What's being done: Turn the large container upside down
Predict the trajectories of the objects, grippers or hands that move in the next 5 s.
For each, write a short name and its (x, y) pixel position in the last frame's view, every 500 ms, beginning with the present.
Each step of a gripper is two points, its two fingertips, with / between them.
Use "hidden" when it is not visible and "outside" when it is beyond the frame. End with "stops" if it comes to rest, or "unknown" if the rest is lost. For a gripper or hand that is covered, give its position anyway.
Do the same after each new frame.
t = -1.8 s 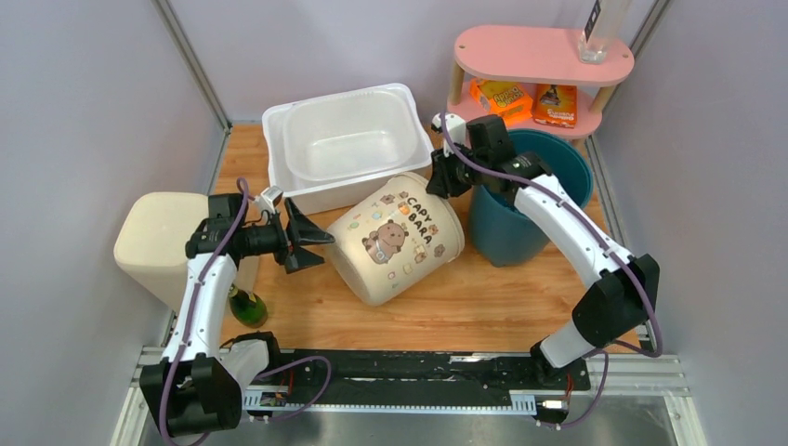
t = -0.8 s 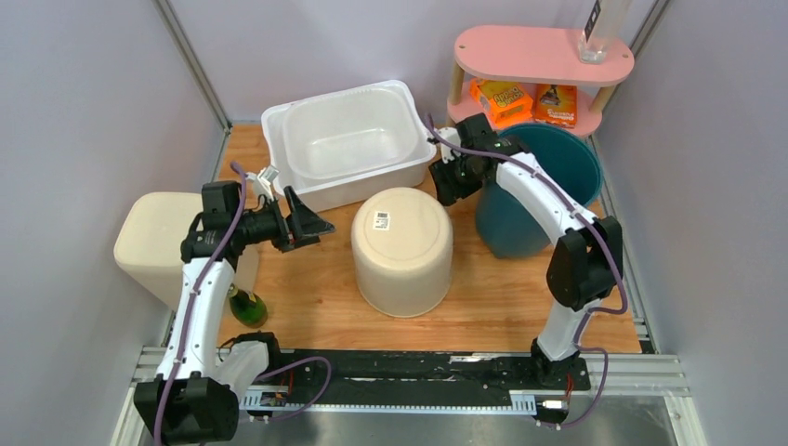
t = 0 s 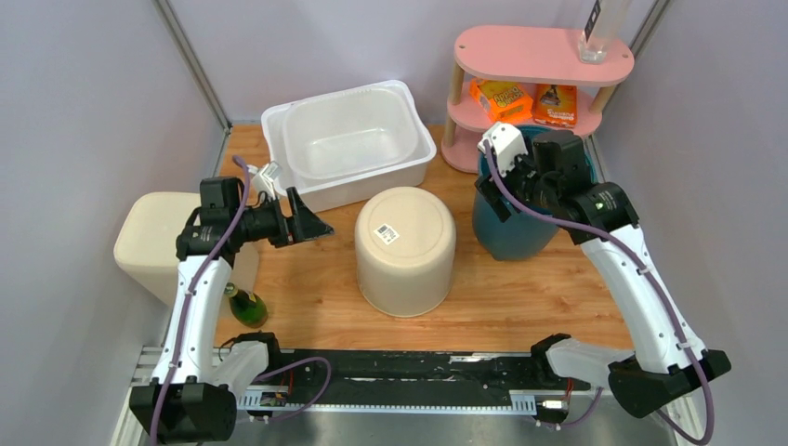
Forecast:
cream capybara bucket: (405, 250) (405, 250) (399, 254) (342, 278) (321, 283) stops
teal bucket: (533, 192) (532, 192) (493, 202) (439, 206) (456, 213) (502, 227) (524, 225) (535, 230) (571, 219) (569, 213) (558, 223)
robot's left gripper: (315, 235)/(333, 230) (310, 204)/(331, 205) (303, 196)/(327, 199) (294, 189)/(321, 193) (316, 184)/(338, 183) (375, 195)/(393, 201) (399, 203)/(420, 211) (402, 199)/(423, 206) (405, 200)/(426, 206) (406, 201)/(426, 208) (370, 166)/(394, 190)
robot's right gripper: (488, 199)/(514, 174) (489, 205)/(499, 195) (464, 217)/(465, 216) (416, 212)/(417, 211) (473, 182)/(473, 182) (543, 195)/(543, 198) (572, 187)/(586, 195) (592, 199)/(598, 201) (636, 210)/(637, 210) (625, 238)/(634, 239) (639, 195)/(685, 200)

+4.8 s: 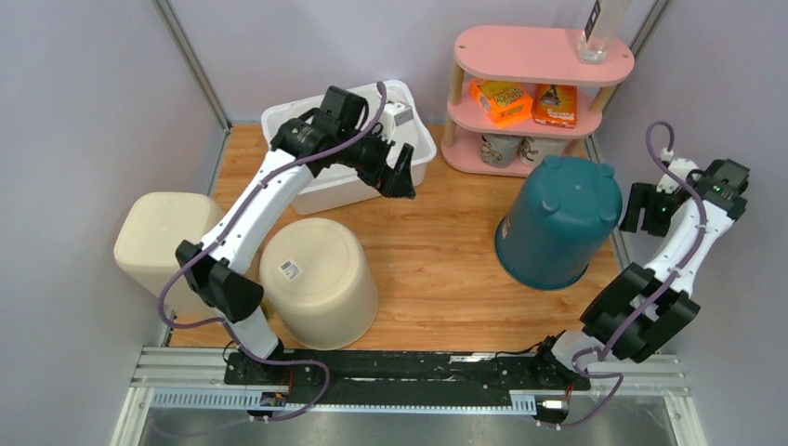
cream capybara bucket: (319, 283) (319, 283) (323, 283) (354, 277) (399, 270) (425, 266) (425, 266) (453, 260) (489, 257) (545, 270) (563, 274)
teal bucket: (558, 223) (558, 223) (562, 219) (584, 204) (592, 198) stops
robot's left gripper: (393, 178)/(415, 195) (279, 171)/(311, 198) (260, 230)/(284, 260) (335, 224)/(344, 260) (449, 194)/(459, 227) (389, 123)/(411, 159) (327, 264)/(325, 305) (396, 266)/(394, 304) (438, 245)/(434, 282) (508, 251)/(498, 288) (455, 224)/(457, 264)
robot's right gripper: (622, 227)/(654, 231) (563, 153)/(609, 133) (466, 241)/(487, 212) (542, 230)/(577, 213) (527, 187)/(565, 169) (509, 191)/(542, 172) (498, 182)/(529, 164) (503, 162)/(537, 143) (498, 161)/(530, 142) (490, 151)/(518, 134) (472, 152)/(500, 134)

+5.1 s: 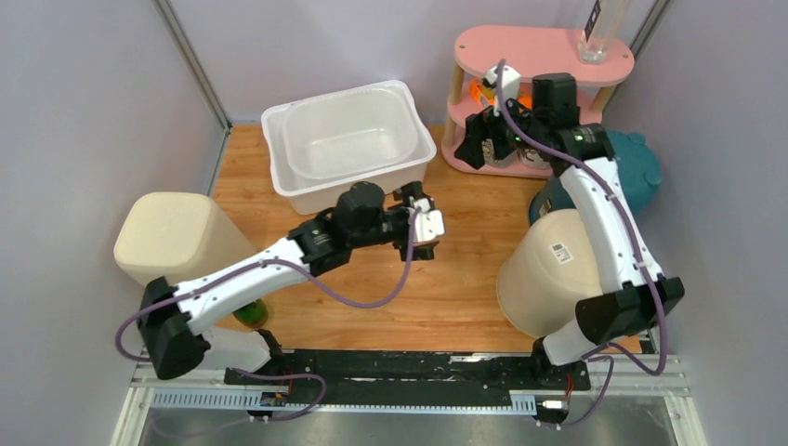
translucent perforated basket: (351, 139) (351, 139) (351, 139) (351, 139) (351, 138) (353, 132) (373, 131) (387, 209) (394, 224) (398, 235) (400, 241)
robot's left gripper: (431, 200)/(439, 241) (327, 167)/(354, 196) (376, 136)/(398, 156) (399, 136)/(420, 153) (411, 150)/(413, 152) (397, 110)/(397, 110) (387, 91)/(387, 91) (386, 177)/(386, 177) (423, 244)/(423, 244) (455, 271)/(461, 286) (462, 233)/(479, 272)
robot's right gripper: (455, 154)/(482, 135) (395, 147)/(424, 137) (416, 122)/(448, 116) (425, 120)/(458, 115) (429, 117)/(462, 112) (435, 112)/(468, 107) (449, 93)/(484, 89) (457, 82)/(494, 76) (470, 86)/(510, 73) (468, 88)/(508, 75) (474, 82)/(516, 68)

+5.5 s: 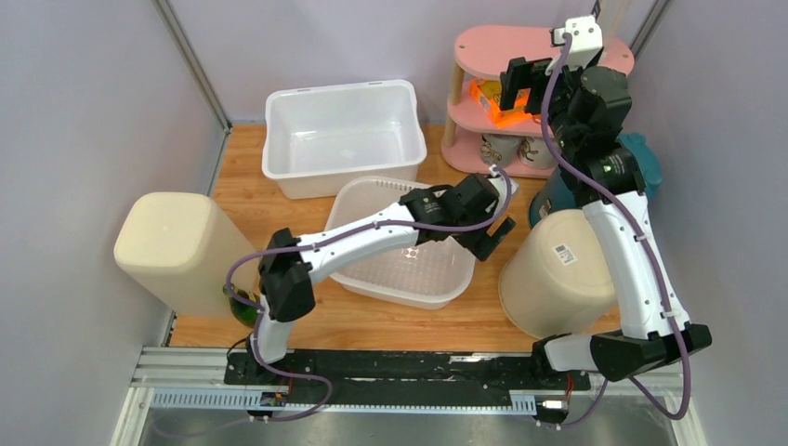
translucent perforated basket: (403, 241) (394, 232) (441, 176) (414, 202) (399, 226) (394, 239) (392, 252) (392, 255) (389, 274) (388, 283) (388, 283)
robot's left gripper: (465, 225)/(492, 248) (467, 249)/(473, 254) (420, 159)/(420, 159) (383, 168)/(383, 168) (332, 202)/(339, 193) (314, 223)/(336, 209) (300, 222)/(328, 214) (318, 168)/(347, 167) (345, 122)/(374, 122) (375, 126)/(403, 129) (402, 144)/(427, 146)
robot's right gripper: (503, 74)/(552, 66) (503, 80)/(552, 72) (499, 80)/(546, 70) (499, 81)/(545, 70) (495, 88)/(540, 76) (466, 127)/(502, 109) (419, 170)/(444, 148) (412, 174)/(437, 154) (403, 207)/(423, 186) (411, 184)/(435, 159) (440, 172)/(470, 149)

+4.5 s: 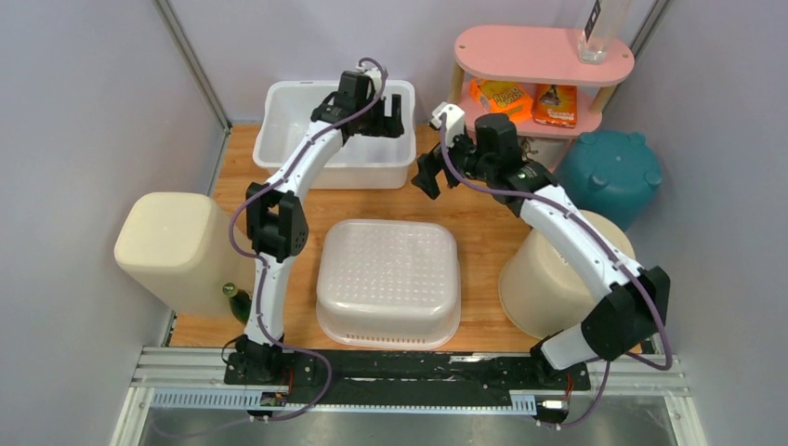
large white tub: (336, 133) (335, 133) (330, 125) (342, 94) (360, 87) (297, 95) (297, 122) (307, 148) (310, 180) stops
robot's left gripper: (377, 128)/(404, 130) (403, 145)/(427, 147) (405, 149)/(406, 149) (375, 78)/(380, 75) (371, 61)/(373, 55) (277, 96)/(276, 90) (271, 162)/(270, 142) (265, 196)/(275, 170) (285, 201)/(299, 181) (283, 152)/(311, 147) unknown
robot's right gripper: (413, 181)/(437, 155) (440, 172)/(470, 149) (438, 168)/(468, 147) (432, 149)/(462, 136) (423, 140)/(452, 126) (417, 133)/(446, 120) (413, 136)/(441, 123) (413, 145)/(440, 133) (413, 150)/(440, 138) (426, 138)/(455, 121) unknown

